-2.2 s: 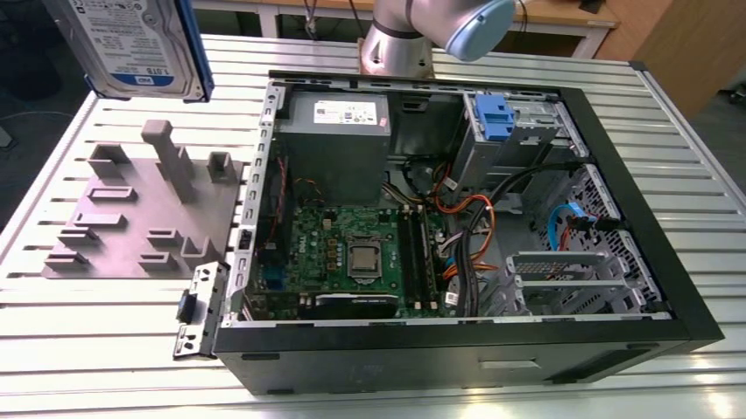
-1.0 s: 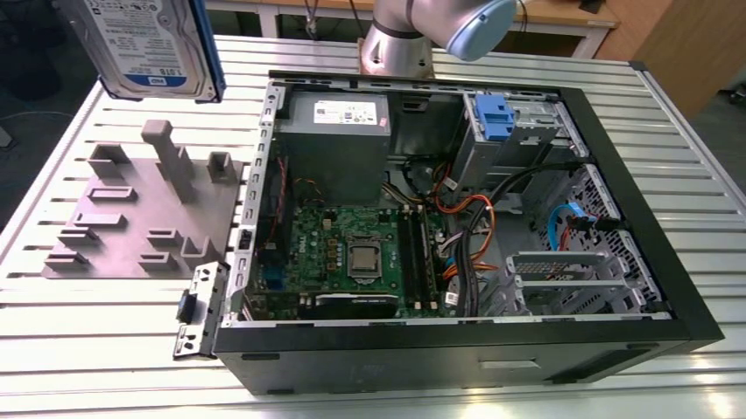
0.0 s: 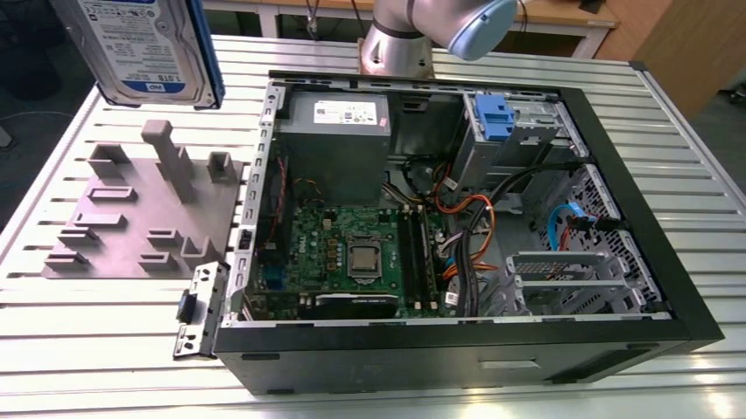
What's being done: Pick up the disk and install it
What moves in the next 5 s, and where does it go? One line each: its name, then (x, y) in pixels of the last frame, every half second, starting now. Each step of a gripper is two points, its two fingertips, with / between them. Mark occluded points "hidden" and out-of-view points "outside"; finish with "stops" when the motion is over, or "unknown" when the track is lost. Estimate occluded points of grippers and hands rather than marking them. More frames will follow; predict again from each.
hard disk in blue caddy: (134, 36) (135, 39) (136, 41) (141, 43) (143, 43) (144, 43) (149, 43) stops

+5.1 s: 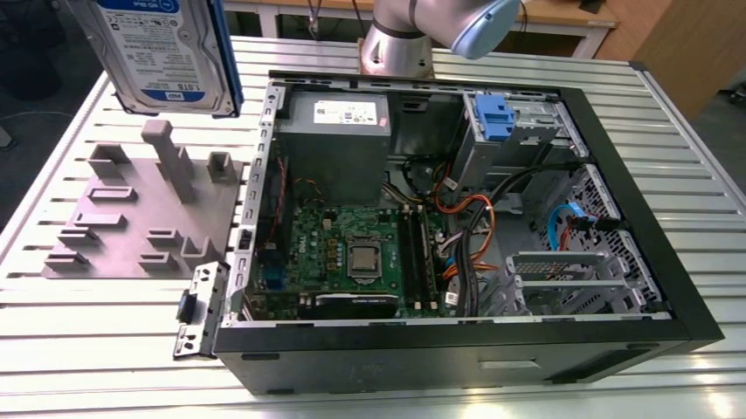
hard disk in blue caddy: (154, 44) (155, 45) (157, 45) (159, 45) (162, 45) (165, 45) (167, 46) (169, 46) (171, 46) stops
gripper: outside outside outside outside outside/(102, 0) outside/(105, 0) outside/(108, 0) outside/(111, 1) outside/(114, 1) stops

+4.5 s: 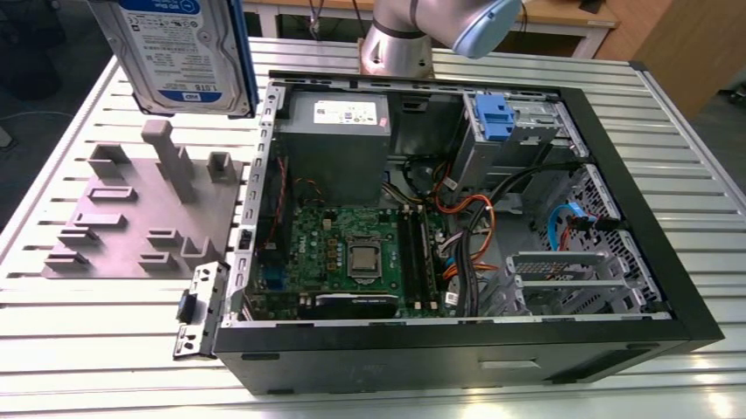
hard disk in blue caddy: (174, 47) (176, 47) (178, 47) (180, 47) (182, 47) (185, 47) (187, 47) (189, 47) stops
gripper: outside/(115, 1) outside/(117, 1) outside/(120, 1) outside/(123, 1) outside/(125, 2) outside/(128, 2) outside/(130, 2) outside/(132, 2) stops

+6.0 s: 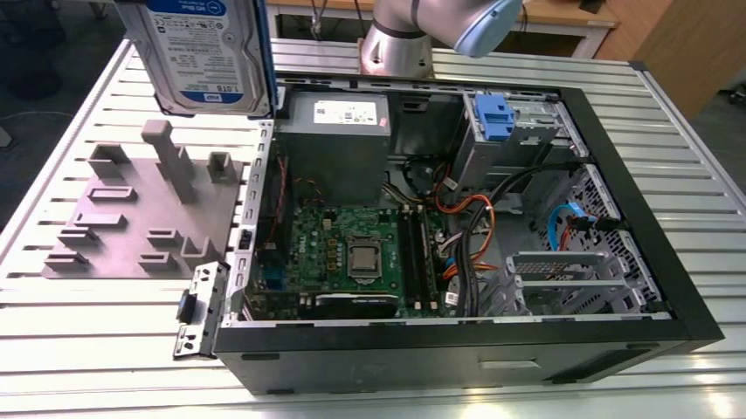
hard disk in blue caddy: (197, 47) (199, 48) (200, 50) (200, 52) (204, 53) (208, 53) (212, 53) (215, 54) stops
gripper: outside/(141, 3) outside/(145, 4) outside/(142, 9) outside/(145, 9) outside/(150, 9) outside/(156, 9) outside/(160, 10) outside/(163, 10) stops

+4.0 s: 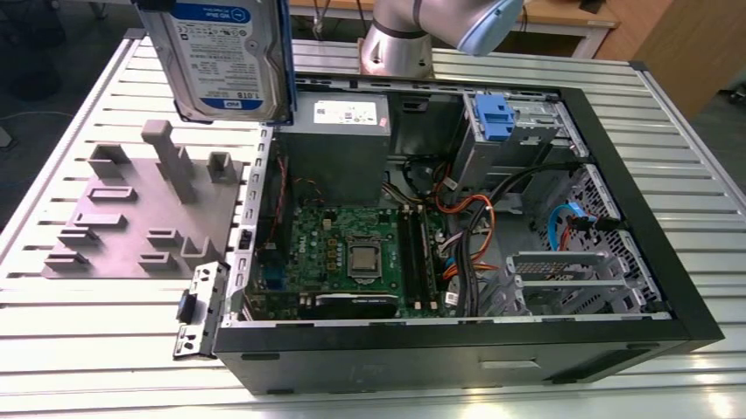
hard disk in blue caddy: (218, 54) (219, 54) (221, 54) (222, 54) (224, 54) (226, 54) (228, 54) (230, 54) stops
gripper: outside/(166, 10) outside/(167, 10) outside/(169, 10) outside/(171, 10) outside/(173, 11) outside/(175, 11) outside/(177, 11) outside/(180, 11) outside/(183, 11) stops

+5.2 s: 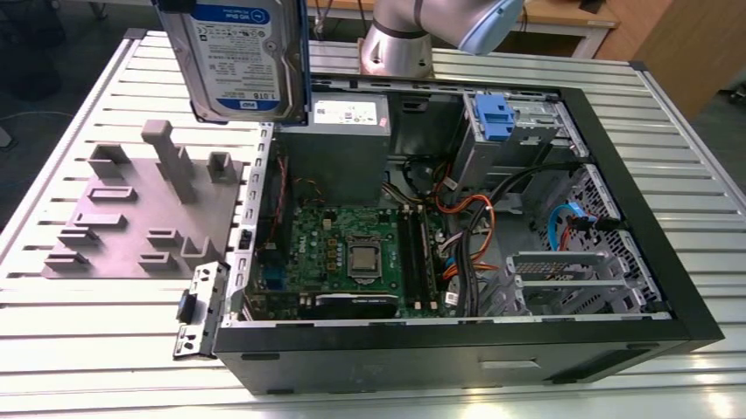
hard disk in blue caddy: (235, 54) (238, 54) (241, 54) (248, 54) (253, 54) (256, 55) (256, 55) (262, 56) (268, 57) (274, 59) (280, 59)
gripper: outside/(187, 11) outside/(189, 12) outside/(194, 12) outside/(200, 12) outside/(207, 13) outside/(209, 13) outside/(210, 13) outside/(209, 17) outside/(217, 18) (233, 0)/(227, 18) (240, 1)/(235, 19)

